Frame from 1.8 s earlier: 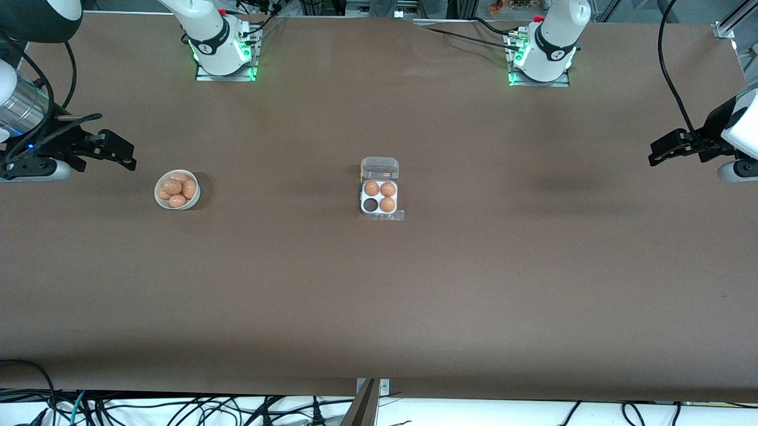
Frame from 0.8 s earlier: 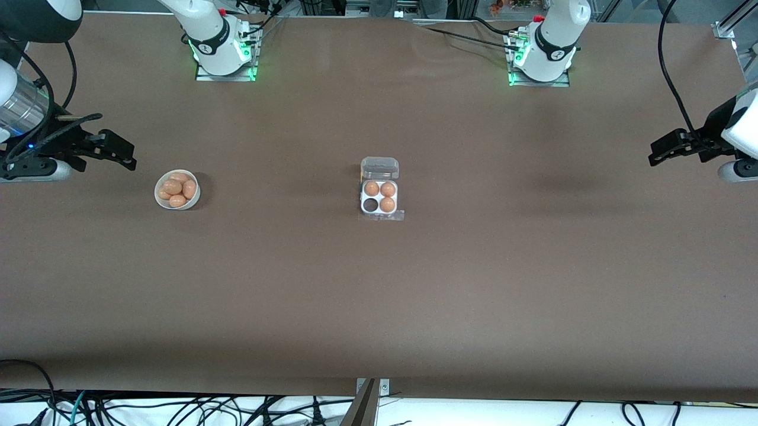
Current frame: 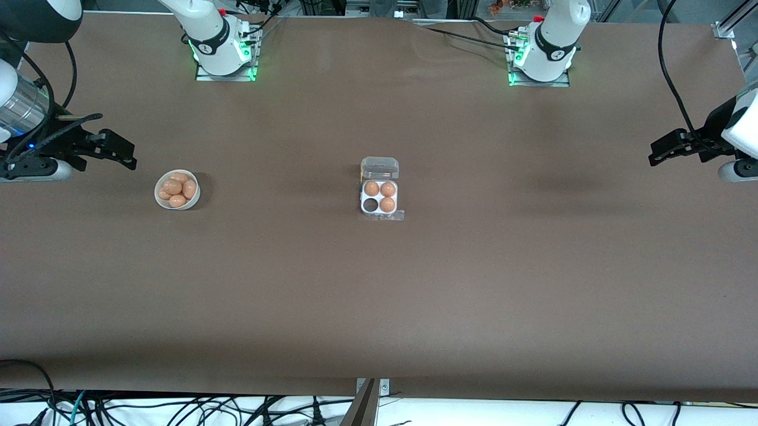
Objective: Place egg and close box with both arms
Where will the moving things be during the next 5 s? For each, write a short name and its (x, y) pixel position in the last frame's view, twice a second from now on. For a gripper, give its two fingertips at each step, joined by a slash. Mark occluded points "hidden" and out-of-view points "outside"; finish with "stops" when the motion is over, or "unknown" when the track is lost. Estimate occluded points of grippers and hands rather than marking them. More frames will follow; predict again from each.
robot's right gripper: (87, 166)/(133, 166) (87, 166)/(133, 165) (88, 166)/(134, 165) (115, 171)/(156, 171) (139, 191)/(174, 192) (159, 193)/(191, 194) (153, 192)/(185, 192) (159, 190)/(185, 190) (163, 190)/(184, 190) stops

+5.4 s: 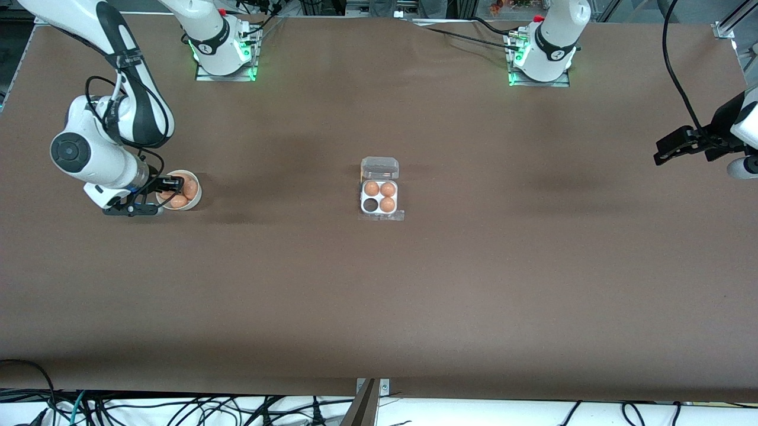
brown egg: (173, 186) (164, 188) (178, 188) hidden hidden hidden (370, 201) hidden hidden hidden hidden
robot's left gripper: (658, 160)/(705, 156) (658, 160)/(706, 156) (656, 158)/(703, 154) (656, 155)/(704, 152) (655, 155)/(704, 152) (655, 155)/(703, 152) (651, 156)/(698, 153) (630, 154)/(649, 154) (577, 141)/(577, 141) (511, 142)/(512, 142) (475, 145)/(475, 145)
robot's right gripper: (161, 189)/(177, 190) (152, 190)/(168, 190) (161, 191)/(178, 192) (223, 187)/(241, 189) (288, 181)/(305, 185) (331, 191)/(347, 197) (355, 202)/(370, 208) (362, 200)/(377, 205) (363, 199)/(377, 204) (362, 200)/(378, 205) (358, 200)/(387, 210)

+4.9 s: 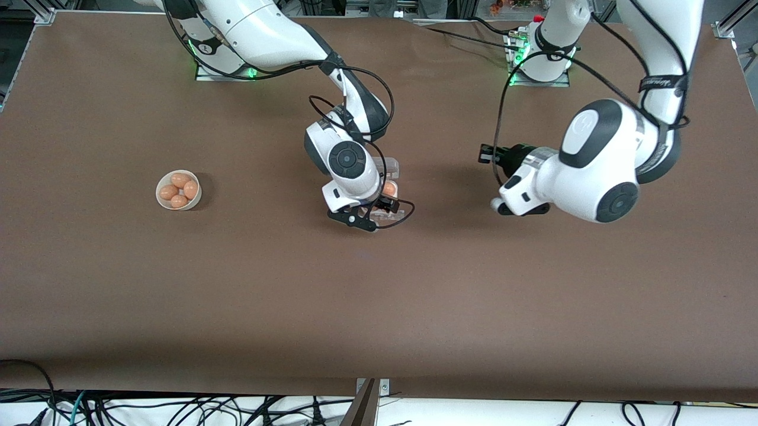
robot's left gripper: (483, 146)/(483, 147) (457, 139)/(457, 139) (427, 137)/(428, 137) (403, 130)/(404, 130) (396, 132)/(396, 132) (390, 137)/(390, 137) (388, 146)/(389, 146) (395, 164)/(396, 164) (426, 183)/(434, 182) (471, 215)/(504, 211) (511, 232)/(550, 225)
robot's right gripper: (358, 200)/(386, 209) (353, 210)/(383, 218) (323, 220)/(356, 226) (262, 233)/(298, 236) (200, 237)/(239, 237) (126, 205)/(167, 204) (93, 168)/(139, 166) (78, 157)/(124, 156) (82, 162)/(128, 162) stops

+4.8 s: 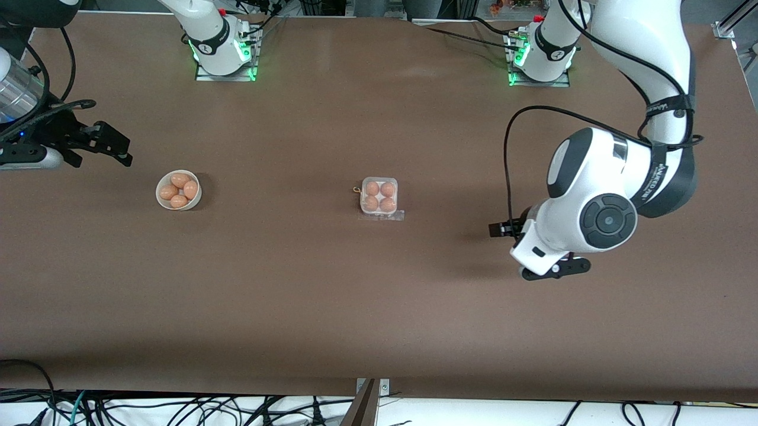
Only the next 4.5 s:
robot's left gripper: (497, 228)/(536, 222) (532, 236)/(573, 227) (612, 230)/(658, 224) (666, 198)/(715, 194) (662, 185)/(711, 182) (654, 173)/(702, 170) (646, 157)/(693, 155) (635, 150)/(681, 149) stops

